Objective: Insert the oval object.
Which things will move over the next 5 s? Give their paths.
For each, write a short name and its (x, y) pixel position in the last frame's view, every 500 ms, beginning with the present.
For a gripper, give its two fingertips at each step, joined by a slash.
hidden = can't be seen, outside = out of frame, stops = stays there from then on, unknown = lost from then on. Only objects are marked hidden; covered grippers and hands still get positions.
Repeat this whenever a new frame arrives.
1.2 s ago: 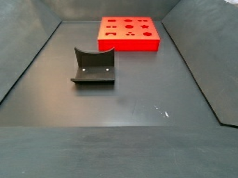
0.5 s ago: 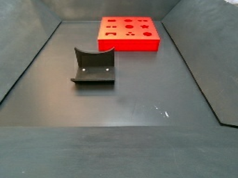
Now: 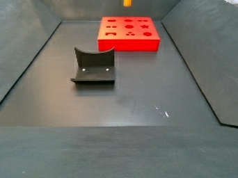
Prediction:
yellow oval peg: (128, 0) (132, 0) (133, 1) (130, 0) (130, 1) (130, 5) (128, 8) (127, 9) (131, 10) (130, 11) (129, 14)
robot gripper: outside outside outside outside outside outside (129, 5)/(129, 3) (128, 6)/(127, 4) (132, 7)/(131, 5) (131, 8)/(130, 6) (130, 11)/(129, 9)

